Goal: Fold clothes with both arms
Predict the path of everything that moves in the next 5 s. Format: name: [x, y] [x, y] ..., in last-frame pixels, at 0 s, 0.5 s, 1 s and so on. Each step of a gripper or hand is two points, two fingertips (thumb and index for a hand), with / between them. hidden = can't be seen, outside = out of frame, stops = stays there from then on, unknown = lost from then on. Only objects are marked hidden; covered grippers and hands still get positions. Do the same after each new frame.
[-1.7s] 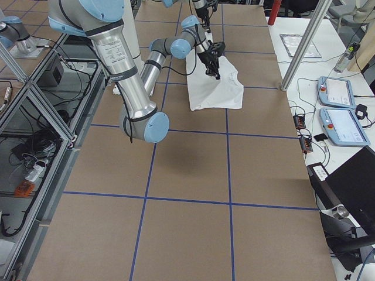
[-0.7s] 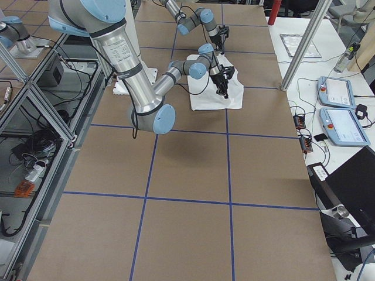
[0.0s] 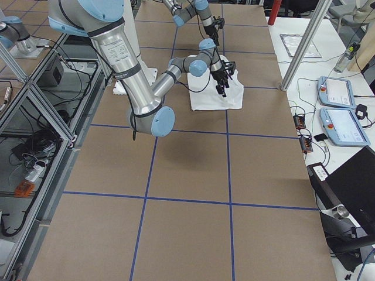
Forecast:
white shirt: [214, 83] [214, 83] [214, 83] [214, 83] [214, 83] [217, 77] [220, 69] [227, 68] [233, 67] stops
robot's left gripper: [217, 46]/[216, 51] [202, 47]/[199, 52] [193, 54]/[191, 58] [191, 58]/[190, 59] [190, 59]/[190, 59] [201, 52]/[200, 52] [227, 42]/[227, 43] [251, 43]/[251, 43] [252, 41]/[251, 45] [247, 35]/[243, 43] [245, 34]/[242, 42]
robot's right gripper: [228, 88]/[225, 97] [227, 87]/[224, 97] [227, 87]/[224, 97] [227, 87]/[225, 97] [227, 88]/[224, 97] [226, 88]/[224, 98] [225, 89]/[222, 98] [224, 87]/[221, 97] [222, 84]/[219, 94] [221, 76]/[215, 85] [216, 78]/[210, 84]

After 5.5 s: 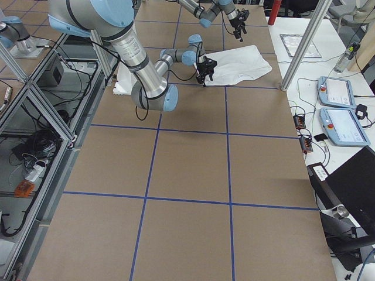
white shirt: [235, 67] [235, 67] [235, 67] [236, 67] [233, 72] [223, 80] [218, 82] [212, 84] stops
human hand: outside outside outside outside outside outside outside [17, 193]/[25, 191] [21, 186]/[30, 187] [21, 184]/[29, 186] [17, 186]/[24, 187]
robot's right gripper: [211, 81]/[205, 87] [210, 82]/[204, 87] [209, 82]/[206, 85] [209, 82]/[209, 82] [208, 91]/[208, 91] [186, 92]/[186, 93] [178, 91]/[177, 92] [192, 79]/[186, 87] [207, 74]/[203, 81] [212, 74]/[208, 80] [211, 79]/[210, 81]

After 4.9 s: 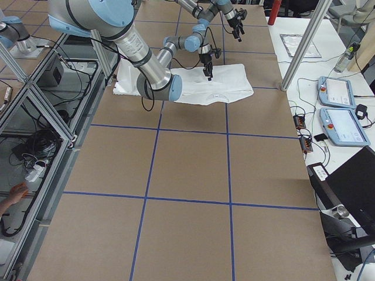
human hand: [19, 186]/[27, 186] [12, 186]/[16, 189] outside outside outside outside outside outside outside outside outside
robot's left gripper: [243, 35]/[240, 42] [243, 35]/[240, 42] [243, 35]/[240, 42] [243, 35]/[240, 42] [242, 35]/[240, 42] [242, 36]/[239, 43] [238, 37]/[234, 42] [219, 44]/[216, 48] [196, 58]/[194, 62] [181, 65]/[179, 70] [177, 68]/[176, 72]
robot's right gripper: [211, 78]/[210, 81] [210, 83]/[209, 84] [210, 82]/[210, 82] [212, 90]/[212, 90] [213, 100]/[213, 101] [212, 86]/[211, 93] [205, 82]/[205, 93] [200, 91]/[198, 104] [198, 95]/[196, 107] stops

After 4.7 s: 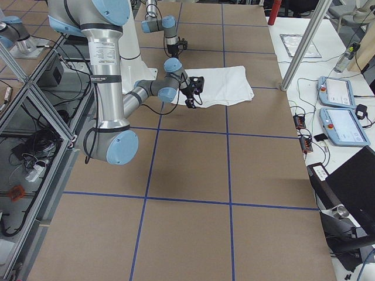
robot's right gripper: [197, 95]/[195, 108] [197, 95]/[195, 108] [197, 95]/[195, 108] [197, 95]/[195, 108] [197, 95]/[195, 108] [194, 96]/[189, 107] [187, 94]/[180, 100] [185, 93]/[178, 100] [184, 94]/[176, 101] [181, 93]/[174, 100] [180, 93]/[173, 100]

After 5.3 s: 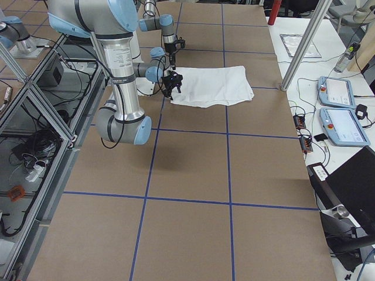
white shirt: [212, 87] [212, 87] [212, 87] [212, 87] [212, 87] [210, 87] [204, 87] [198, 87] [200, 87] [208, 87] [211, 88]
robot's left gripper: [174, 70]/[174, 70] [175, 70]/[175, 70] [175, 70]/[175, 70] [175, 70]/[175, 70] [175, 70]/[175, 70] [174, 67]/[174, 67] [169, 52]/[169, 52] [177, 46]/[177, 46] [201, 52]/[201, 52] [223, 64]/[223, 64] [228, 67]/[228, 67]
robot's right gripper: [180, 93]/[173, 100] [179, 94]/[172, 100] [179, 94]/[173, 100] [181, 94]/[176, 98] [181, 95]/[180, 96] [182, 92]/[181, 93] [168, 78]/[167, 79] [173, 73]/[172, 74] [196, 74]/[195, 74] [218, 82]/[218, 83] [227, 89]/[226, 90]

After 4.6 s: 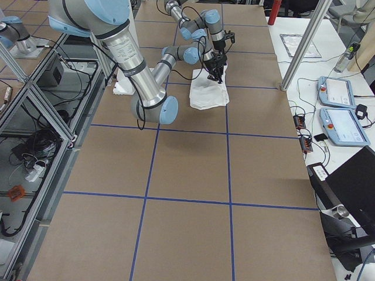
robot's left gripper: [225, 65]/[225, 65] [228, 67]/[228, 67] [227, 58]/[225, 62] [226, 49]/[222, 55] [226, 48]/[222, 54] [227, 48]/[223, 53] [226, 48]/[222, 53] [225, 46]/[221, 52] [223, 26]/[218, 33] outside/[219, 3] outside
robot's right gripper: [221, 83]/[220, 84] [227, 89]/[226, 90] [229, 81]/[225, 88] [216, 77]/[212, 85] [217, 83]/[213, 91] [237, 93]/[233, 100] [252, 94]/[248, 102] [247, 88]/[245, 96] [242, 101]/[243, 112] [238, 133]/[243, 147] [215, 171]/[218, 189]

